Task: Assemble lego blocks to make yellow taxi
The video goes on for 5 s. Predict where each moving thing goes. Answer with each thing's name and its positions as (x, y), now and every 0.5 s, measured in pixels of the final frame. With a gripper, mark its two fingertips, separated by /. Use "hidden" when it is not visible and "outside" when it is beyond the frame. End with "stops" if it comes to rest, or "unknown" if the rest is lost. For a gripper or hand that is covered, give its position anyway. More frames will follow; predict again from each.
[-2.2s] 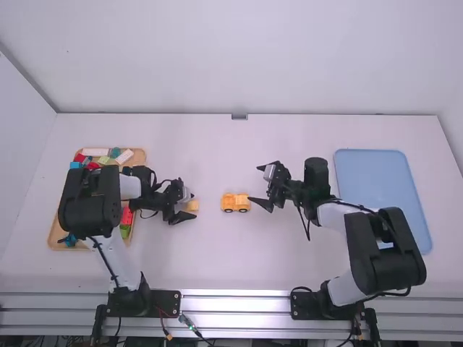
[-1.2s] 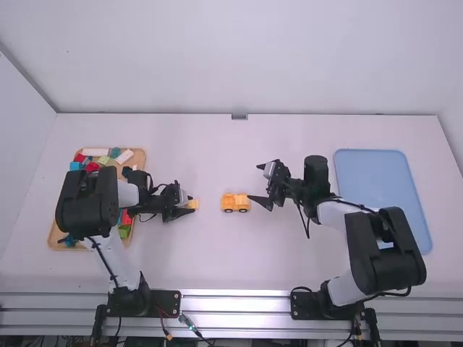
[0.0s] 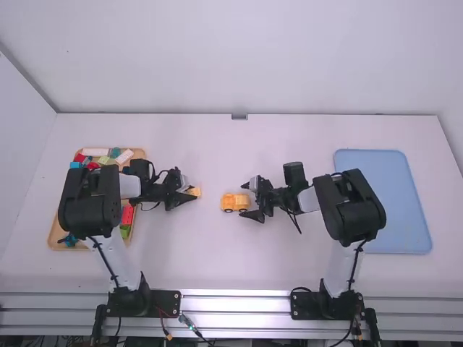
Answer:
small yellow lego brick: (194, 192) (211, 195) (223, 195) (226, 194) (226, 195) (226, 198) stops
robot's left gripper: (195, 190)/(197, 197) (209, 186)/(210, 194) (225, 189)/(225, 197) (227, 190)/(228, 198) (231, 193)/(231, 201) (230, 193)/(230, 200) (230, 198)/(230, 205) (231, 188)/(231, 215) (230, 189)/(230, 192) (230, 200)/(230, 200) (232, 202)/(232, 202)
robot's right gripper: (240, 214)/(242, 187) (238, 214)/(241, 188) (237, 209)/(239, 186) (238, 206)/(238, 190) (237, 207)/(238, 191) (237, 207)/(239, 192) (237, 212)/(239, 196) stops

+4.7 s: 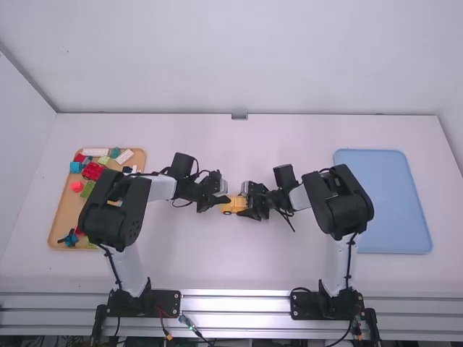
robot's left gripper: (230, 201)/(230, 201) (232, 202)/(232, 202) (231, 201)/(231, 201) (230, 190)/(230, 191) (207, 142)/(211, 165) (154, 137)/(171, 141) (101, 177)/(121, 156) (91, 201)/(102, 174) (97, 207)/(105, 184) (98, 217)/(105, 193) (103, 216)/(108, 199)
robot's right gripper: (238, 213)/(239, 197) (238, 212)/(239, 196) (238, 211)/(239, 196) (237, 211)/(239, 195) (238, 215)/(241, 190) (250, 204)/(258, 178) (251, 194)/(261, 167) stops

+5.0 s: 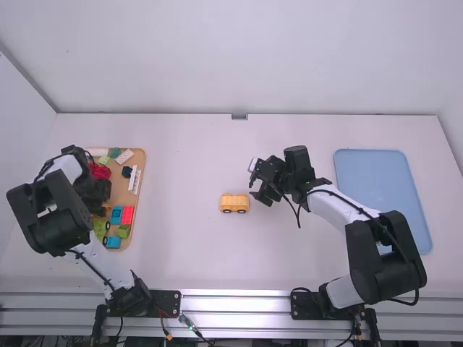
orange-yellow curved lego roof: (102, 210) (103, 211) (102, 211) hidden hidden hidden hidden hidden (212, 157) (226, 158) (225, 155)
robot's left gripper: (103, 216)/(108, 199) (103, 214)/(105, 201) (106, 214)/(107, 204) (106, 212)/(107, 206) (101, 204)/(102, 199) (96, 189)/(98, 184) (133, 145)/(138, 142) (187, 155)/(192, 156) (210, 160)/(214, 163) (221, 161)/(226, 164) (222, 158)/(226, 161)
robot's right gripper: (250, 192)/(261, 165) (250, 192)/(261, 165) (250, 192)/(261, 165) (251, 192)/(261, 166) (251, 192)/(261, 166) (246, 180)/(261, 156) (238, 166)/(257, 145) (237, 155)/(251, 137) (228, 160)/(238, 145) (228, 157)/(237, 145) (222, 159)/(230, 149)

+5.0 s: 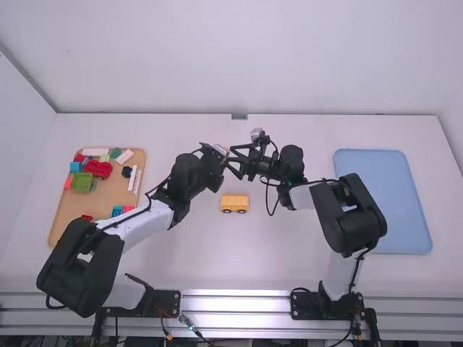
orange-yellow curved lego roof: (225, 155) (228, 155) (229, 155) (230, 154) (234, 154) (249, 158) hidden (274, 203) (274, 206) stops
robot's left gripper: (222, 158)/(226, 161) (224, 159)/(229, 162) (226, 158)/(231, 161) (226, 157)/(233, 162) (216, 152)/(239, 169) (199, 154)/(224, 166) (181, 142)/(203, 159) (182, 141)/(203, 158) (182, 141)/(203, 158) (182, 141)/(203, 158) (186, 147)/(204, 167)
robot's right gripper: (222, 159)/(230, 149) (223, 157)/(229, 149) (224, 156)/(229, 149) (225, 155)/(228, 150) (228, 152)/(233, 148) (247, 156)/(254, 152) (268, 183)/(272, 176) (269, 202)/(270, 195) (267, 209)/(267, 201) (267, 217)/(267, 193) (263, 191)/(268, 164)

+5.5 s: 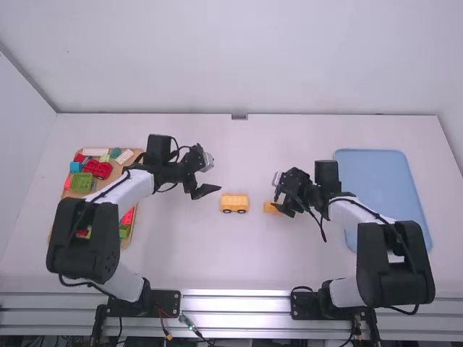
orange-yellow curved lego roof: (273, 207) (273, 207) (273, 207) (273, 207) (273, 205) (273, 205) (273, 204) (272, 204) (268, 203) (263, 202) (263, 202)
robot's left gripper: (214, 161)/(221, 188) (228, 176)/(227, 204) (237, 181)/(234, 209) (237, 181)/(234, 209) (236, 181)/(235, 208) (236, 181)/(235, 208) (236, 181)/(235, 208) (235, 180)/(234, 207) (233, 186)/(235, 212) (233, 187)/(235, 213) (233, 191)/(235, 217)
robot's right gripper: (272, 203)/(280, 176) (270, 215)/(278, 187) (272, 217)/(276, 191) (272, 213)/(273, 195) (269, 210)/(270, 198) (270, 212)/(271, 197) (271, 209)/(272, 200) (272, 210)/(272, 202) (271, 205)/(270, 197) (262, 201)/(261, 192) (264, 208)/(262, 188)

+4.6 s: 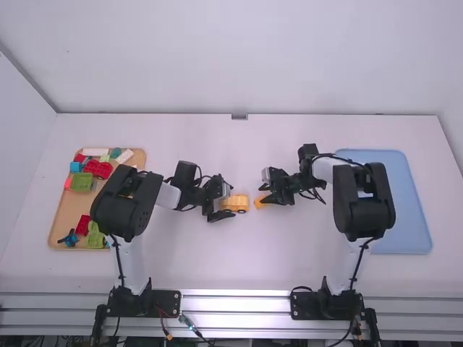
orange-yellow curved lego roof: (263, 202) (263, 202) (263, 202) (262, 202) (262, 202) (258, 198) (251, 192) (247, 193) (245, 196) (242, 199) (241, 196)
robot's right gripper: (260, 201)/(259, 190) (266, 206)/(264, 187) (266, 212)/(263, 193) (263, 207)/(261, 196) (262, 208)/(261, 200) (260, 202)/(260, 194) (250, 193)/(250, 186) (248, 194)/(248, 186) (246, 200)/(247, 191) (241, 204)/(241, 196) (239, 202)/(238, 193)

